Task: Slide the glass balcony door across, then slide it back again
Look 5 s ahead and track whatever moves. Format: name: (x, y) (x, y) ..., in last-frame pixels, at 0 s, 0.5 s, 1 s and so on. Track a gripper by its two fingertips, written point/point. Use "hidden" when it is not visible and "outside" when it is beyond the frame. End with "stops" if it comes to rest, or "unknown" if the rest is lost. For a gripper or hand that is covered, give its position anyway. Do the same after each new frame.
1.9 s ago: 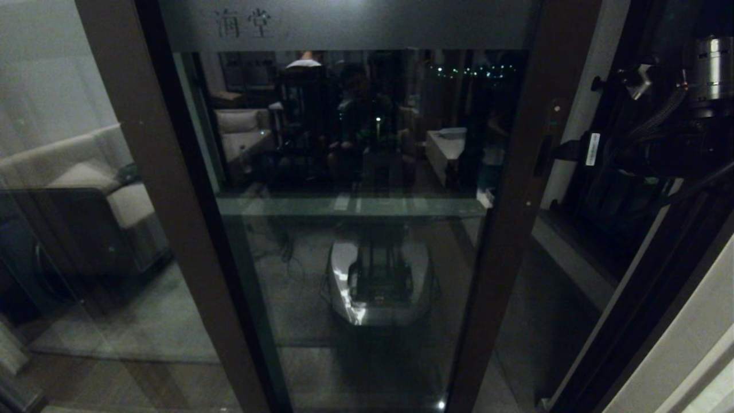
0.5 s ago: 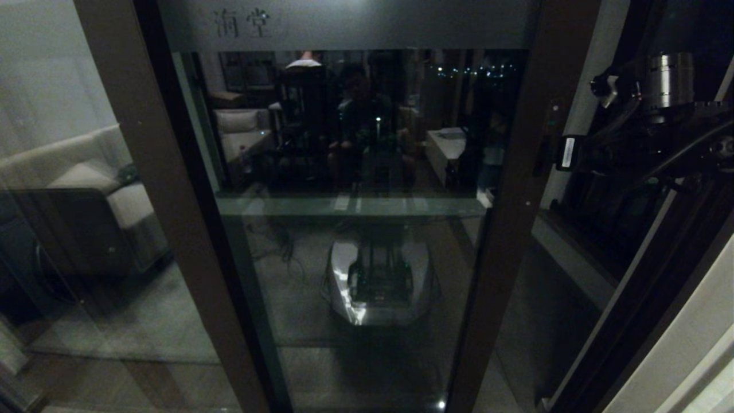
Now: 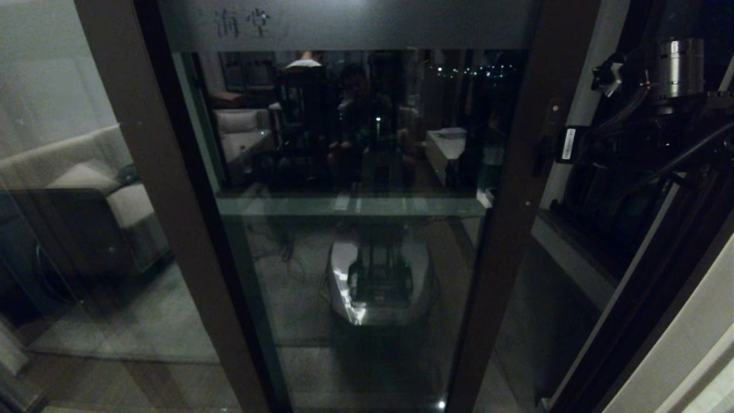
sliding glass door: (296, 201) (296, 201) (297, 203) (305, 203) (313, 203) (322, 203) (335, 202) (348, 202) (358, 201) (368, 201) (372, 201)
robot's right gripper: (578, 135)/(580, 135) (574, 141)/(576, 142) (585, 144)/(587, 144) (593, 145)/(595, 145) (604, 146)/(606, 146) (617, 147)/(619, 147) (632, 147)/(634, 148) (651, 149)/(653, 149) (671, 153)/(674, 154) (686, 152)/(688, 152) (697, 150)/(699, 150)

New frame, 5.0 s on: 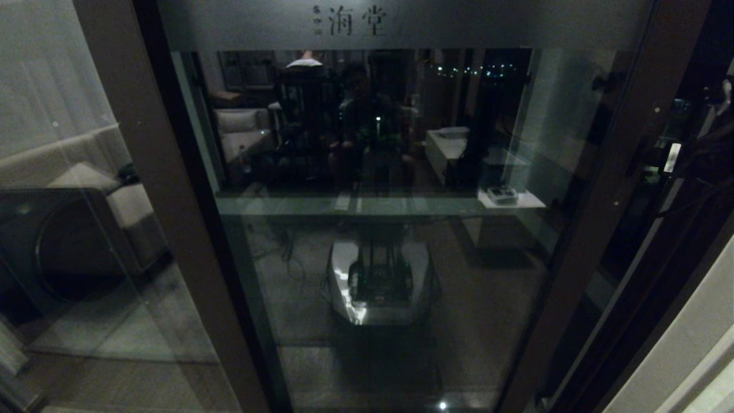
sliding glass door: (372, 201) (372, 201) (372, 202) (374, 203) (385, 202) (397, 202) (408, 201) stops
robot's right gripper: (697, 150)/(699, 150) (688, 150)/(690, 151) (681, 153)/(683, 153) (687, 155)/(689, 155) (708, 157)/(711, 158) (719, 157)/(721, 158) (724, 157)/(727, 157) outside outside outside (706, 131)/(708, 131)

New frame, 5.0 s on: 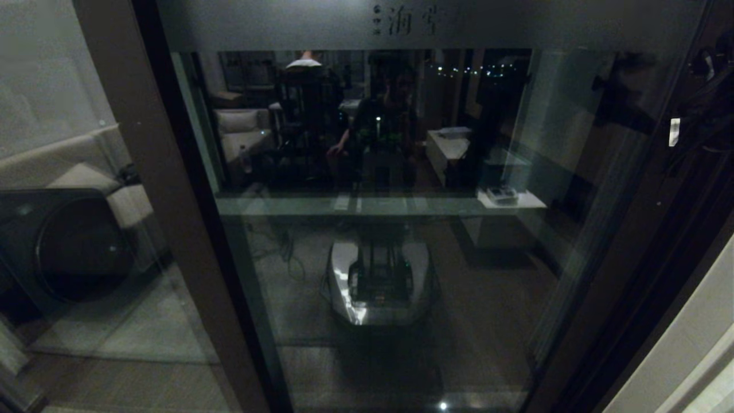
sliding glass door: (409, 201) (409, 201) (410, 202) (414, 203) (419, 203) (422, 203) (427, 203) (433, 203) (435, 203) stops
robot's right gripper: (706, 131)/(708, 131) (698, 138)/(701, 138) (698, 141)/(700, 141) (693, 144)/(696, 144) (697, 144)/(699, 144) (703, 145)/(706, 146) (709, 146)/(712, 146) (711, 147)/(713, 147) (712, 148)/(715, 148) (715, 148)/(718, 148) (719, 149)/(722, 149)

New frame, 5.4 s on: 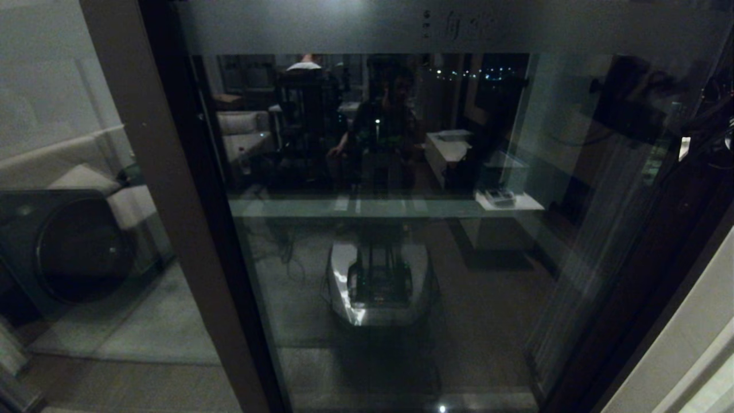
robot's right gripper: (722, 149)/(724, 149) (725, 146)/(728, 146) outside outside (726, 131)/(728, 131) outside outside (732, 133)/outside (723, 137)/(725, 138) (714, 134)/(716, 134) (711, 136)/(712, 137)

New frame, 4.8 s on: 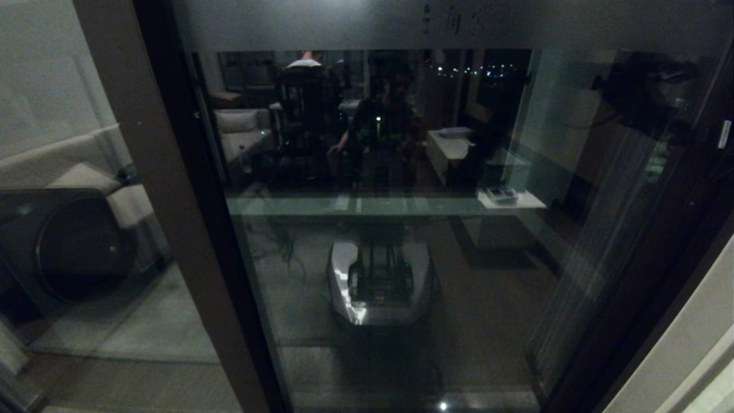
robot's right gripper: (712, 135)/(714, 135) (706, 137)/(708, 137) (700, 141)/(702, 141) (702, 137)/(704, 138) (709, 146)/(711, 146) (728, 147)/(729, 147) (712, 143)/(714, 143) (709, 141)/(711, 142) (711, 143)/(713, 143) (720, 143)/(722, 143) (721, 141)/(722, 142)

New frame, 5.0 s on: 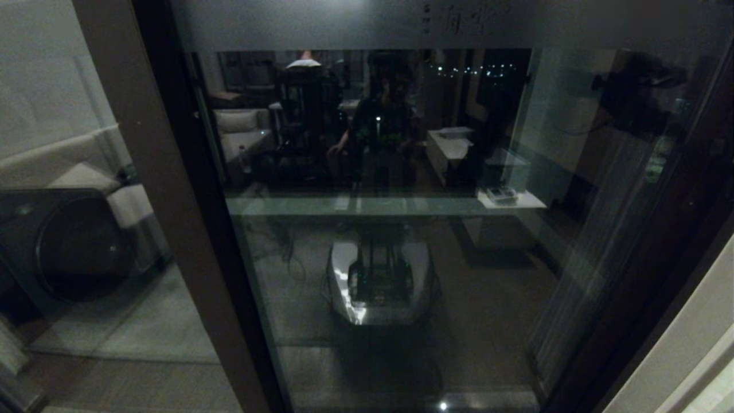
robot's right gripper: (721, 141)/(722, 142) (714, 143)/(715, 143) (696, 144)/(698, 145) (688, 145)/(689, 146) (683, 145)/(684, 146) (700, 145)/(702, 145) (717, 142)/(719, 143) (706, 145)/(707, 145) (706, 144)/(708, 145) (702, 147)/(703, 147) (685, 147)/(686, 148)

